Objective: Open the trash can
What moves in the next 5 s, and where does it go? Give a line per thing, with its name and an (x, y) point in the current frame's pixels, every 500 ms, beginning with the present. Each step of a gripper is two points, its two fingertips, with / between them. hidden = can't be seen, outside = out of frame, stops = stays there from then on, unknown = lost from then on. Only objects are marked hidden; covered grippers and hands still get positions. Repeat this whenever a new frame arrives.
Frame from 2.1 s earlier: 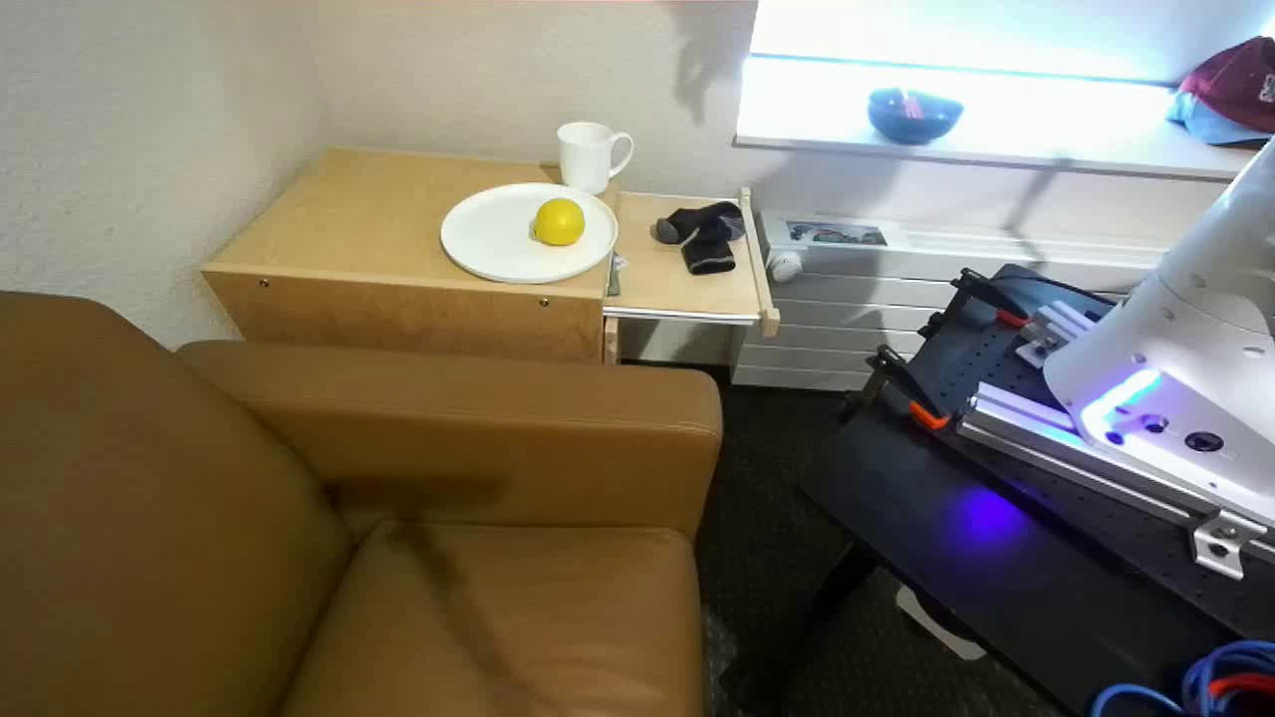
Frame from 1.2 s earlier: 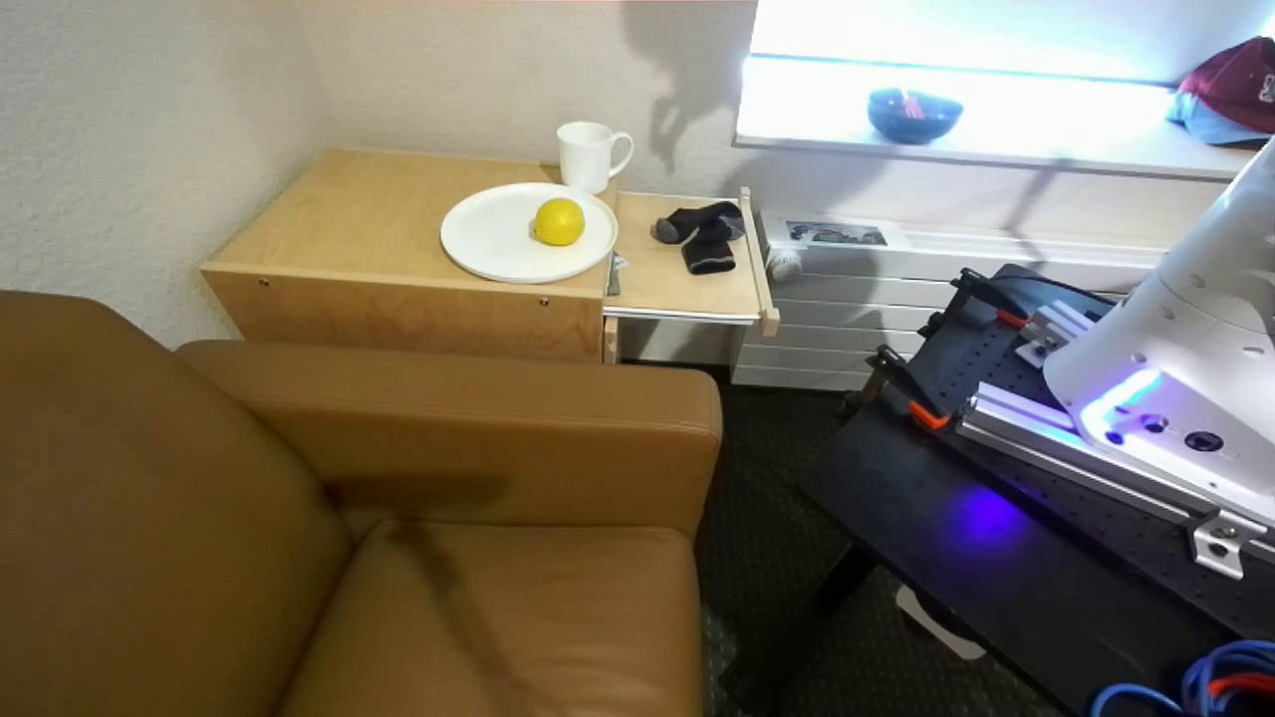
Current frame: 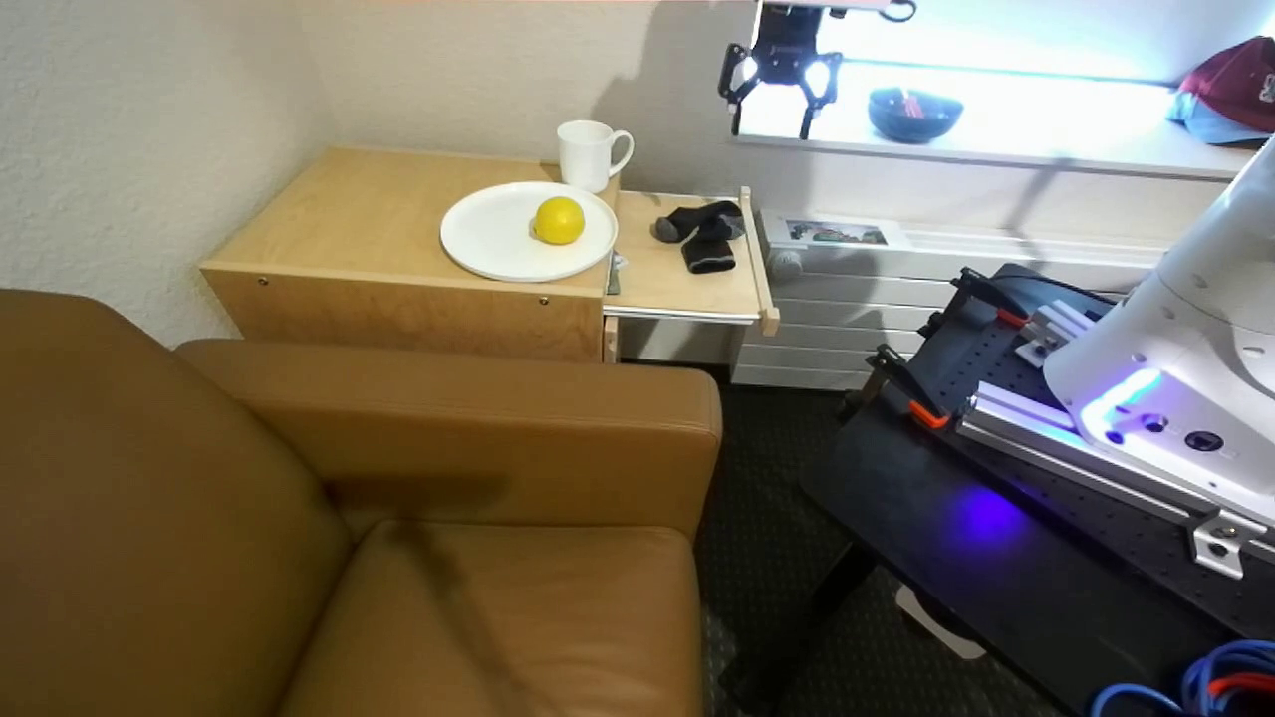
black and gray sock: (701, 233) (701, 233) (701, 233) (701, 233) (693, 231) (721, 208) (756, 182) (774, 196) (786, 225) (780, 294) (744, 347)
gripper: (801, 137)/(739, 134) (747, 177)/(696, 162) (746, 199)/(697, 183) (738, 226)/(696, 207) (724, 232)/(696, 215) (716, 225)/(707, 221) (766, 173)/(755, 173) (791, 184)/(778, 185) (773, 206)/(760, 206) (755, 266)/(742, 269) (715, 313)/(703, 318)

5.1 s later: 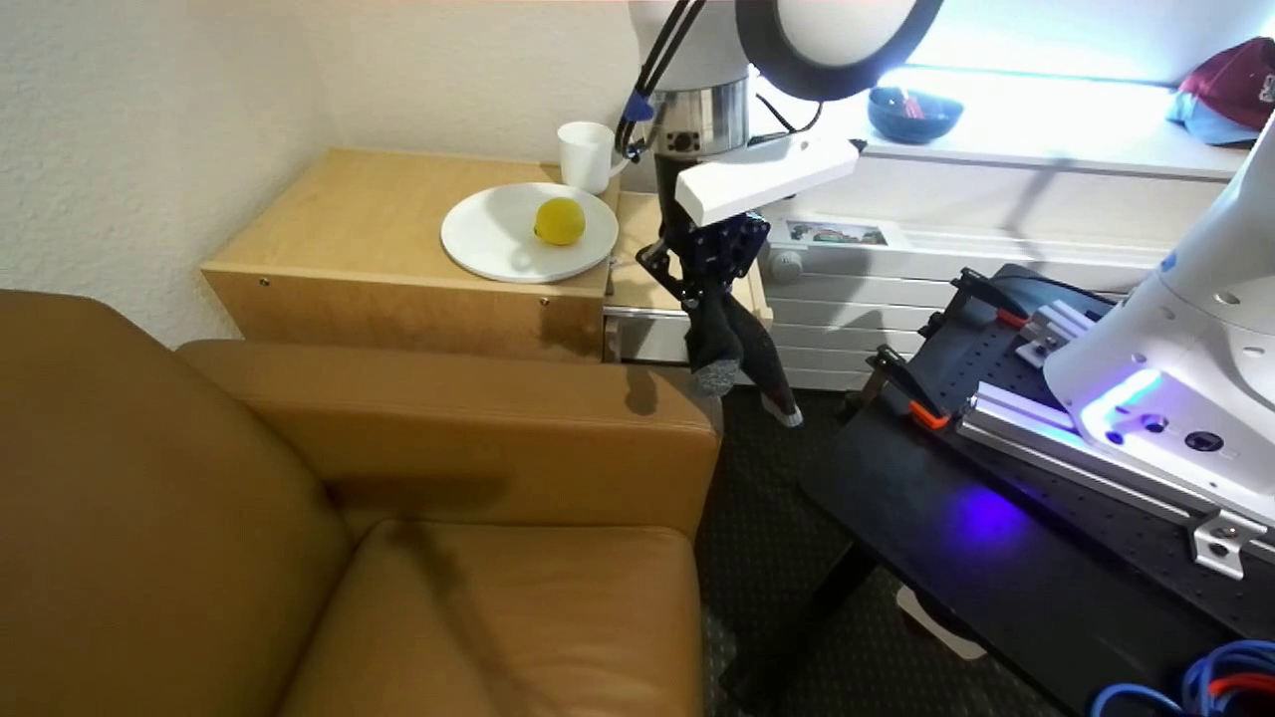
black and gray sock: (739, 353) (735, 354) (686, 362) (657, 377) (645, 386) (640, 411) (641, 410) (643, 408) (655, 397) stops
gripper: (713, 315)/(701, 320) (713, 316)/(700, 321) (678, 321)/(666, 325) (648, 328)/(636, 333) (636, 339)/(623, 342) (628, 372)/(616, 374) (639, 360)/(608, 365) (677, 371)/(612, 388) (727, 274)/(657, 288) (849, 214)/(776, 225) (891, 256)/(825, 254)

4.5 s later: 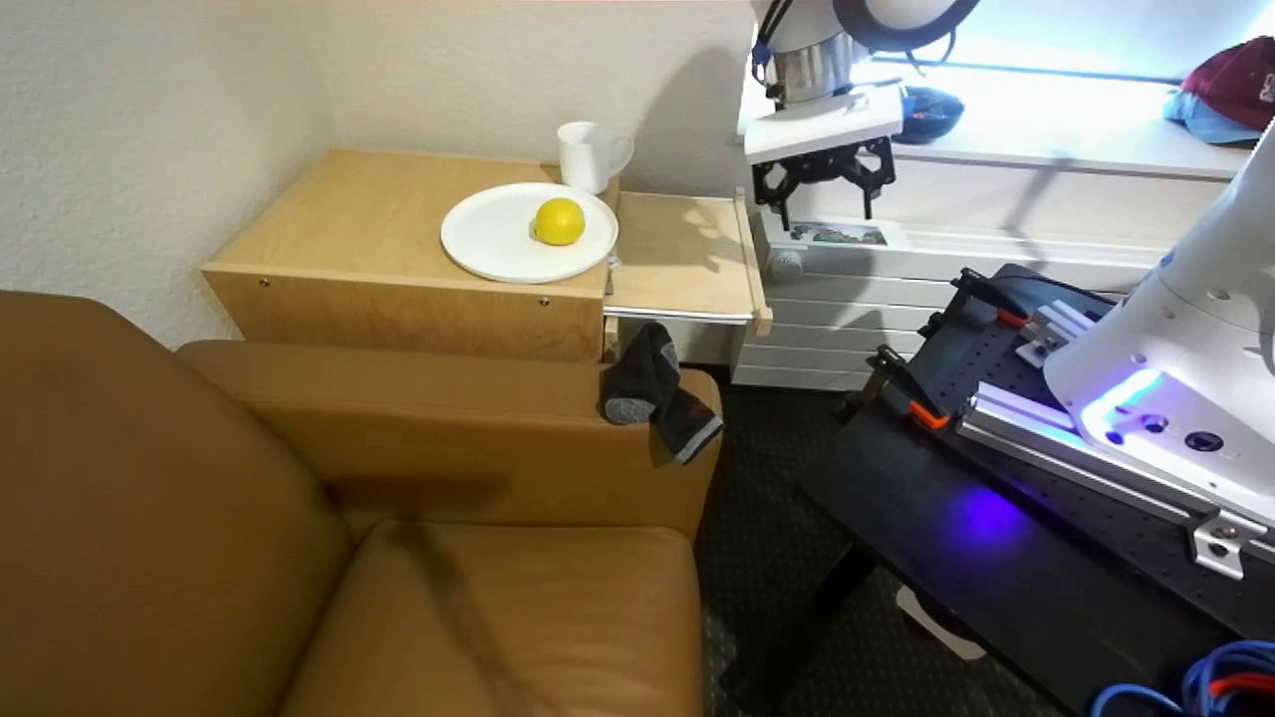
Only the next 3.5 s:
wooden drawer: (679, 259) (679, 259) (679, 259) (679, 259) (679, 259) (638, 255) (596, 253) (555, 251)
gripper: (858, 214)/(785, 225) (887, 260)/(822, 256) (840, 315)/(791, 294) (835, 324)/(788, 301) (811, 332)/(778, 303) (744, 304)/(723, 273) (685, 300)/(665, 267) (696, 310)/(671, 276)

